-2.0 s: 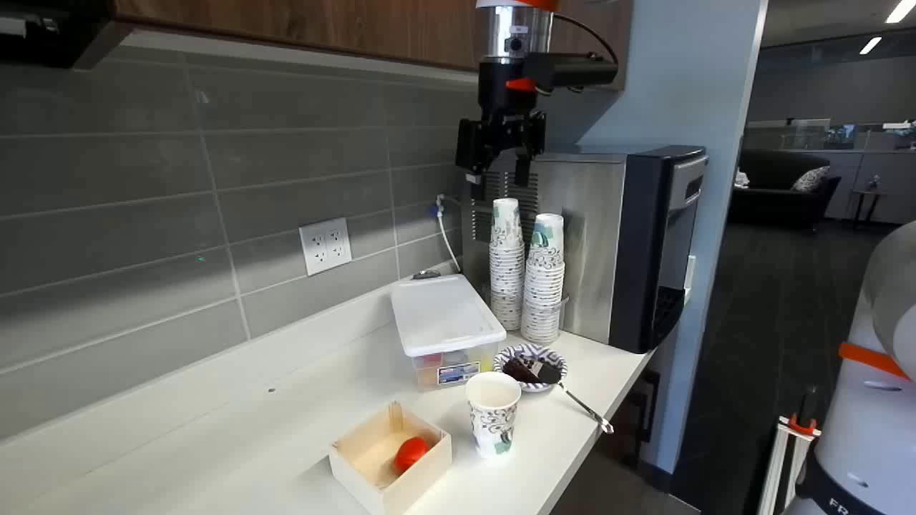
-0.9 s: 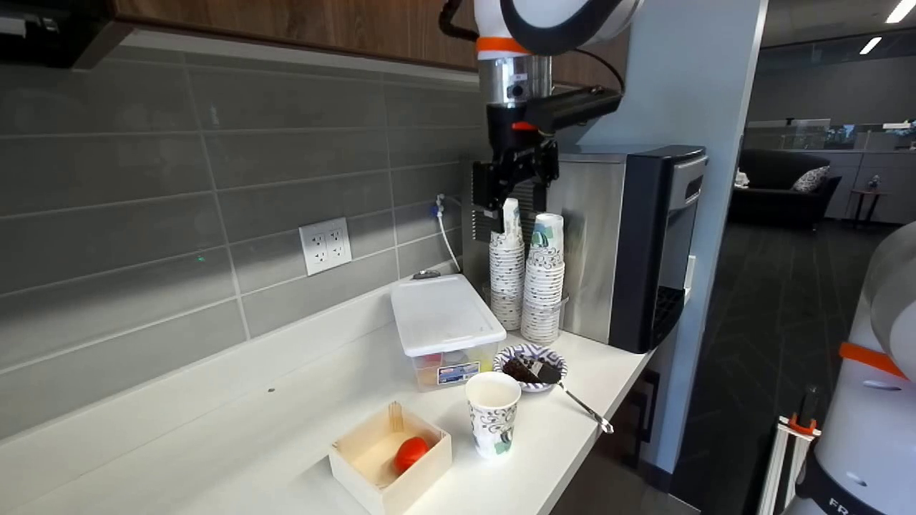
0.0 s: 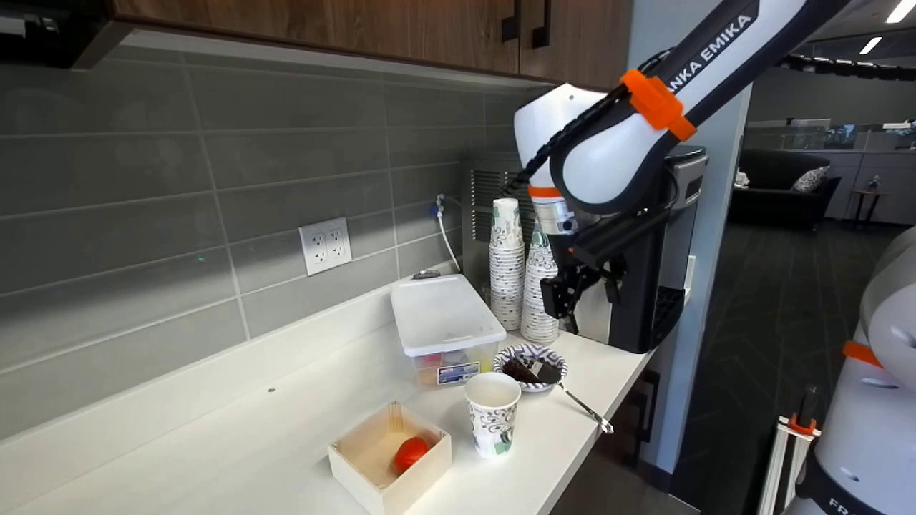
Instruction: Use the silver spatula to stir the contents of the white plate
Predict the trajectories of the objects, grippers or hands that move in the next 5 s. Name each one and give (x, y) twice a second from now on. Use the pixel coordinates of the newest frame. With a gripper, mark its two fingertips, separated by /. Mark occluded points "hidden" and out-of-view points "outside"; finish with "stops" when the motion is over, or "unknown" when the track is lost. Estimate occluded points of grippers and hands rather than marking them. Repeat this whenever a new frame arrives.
silver spatula: (567, 393) (567, 393) (567, 393) (567, 393) (567, 393) (567, 393) (569, 390) (567, 388) (564, 386) (564, 377) (568, 362)
gripper: (613, 303)/(575, 330) (624, 329)/(589, 356) (623, 366)/(593, 398) (620, 383)/(593, 417) (604, 382)/(579, 417) (600, 385)/(578, 418) (592, 395)/(582, 408) (589, 397)/(587, 399) (587, 398)/(585, 400) (585, 385)/(583, 386) (589, 361)/(587, 363)

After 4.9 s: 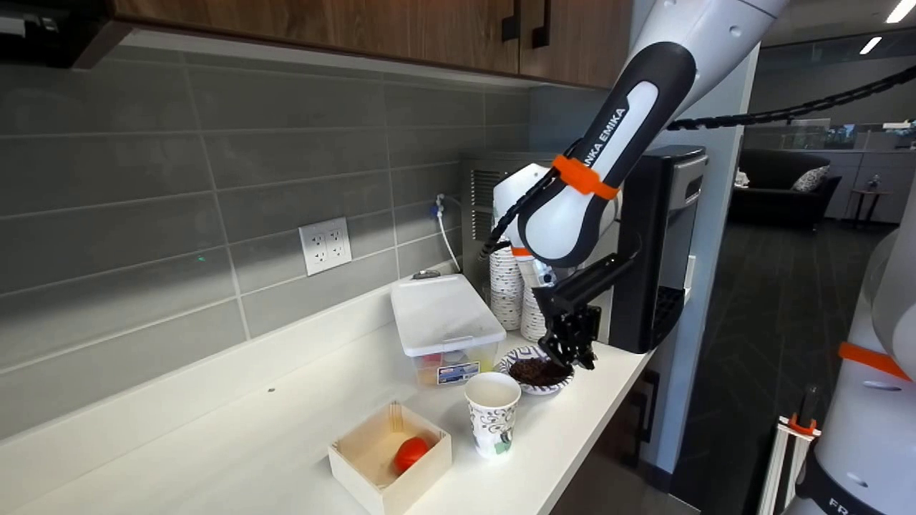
silver spatula: (565, 365) (575, 354) (567, 359) (569, 355) (571, 350) (570, 344) (559, 339) (538, 345) (551, 358) (569, 342) (576, 334)
gripper: (588, 368)/(586, 369) (591, 352)/(589, 354) (583, 364)/(581, 365) (563, 358)/(561, 359) (574, 362)/(572, 362) (587, 344)/(585, 345) (566, 336)/(563, 337) (542, 350)/(539, 350) (556, 360)/(553, 360) (580, 342)/(577, 343) (589, 333)/(586, 333)

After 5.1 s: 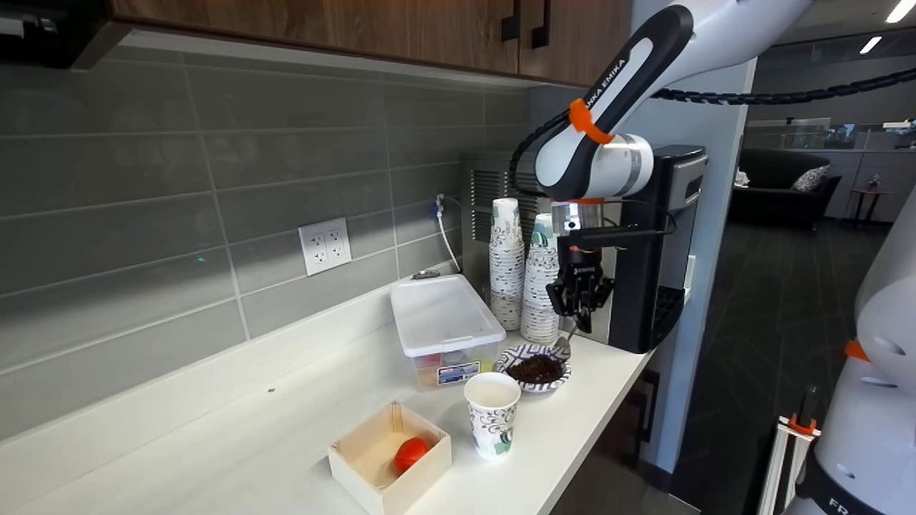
silver spatula: (577, 333) (558, 340) (559, 348) (576, 352) (594, 333) (579, 331) (570, 343) (560, 357) (551, 365) (543, 372) (544, 378)
white patterned plate with dark contents: (534, 369) (535, 368) (535, 368) (534, 368) (544, 362) (545, 358) (545, 357) (543, 356) (535, 355) (527, 353) (525, 352)
gripper: (586, 332)/(584, 333) (563, 335)/(561, 335) (557, 351)/(554, 351) (594, 358)/(591, 359) (612, 335)/(609, 336) (590, 331)/(588, 332) (593, 346)/(591, 347) (577, 358)/(575, 359) (558, 351)/(555, 353) (558, 350)/(543, 358) (563, 344)/(529, 363)

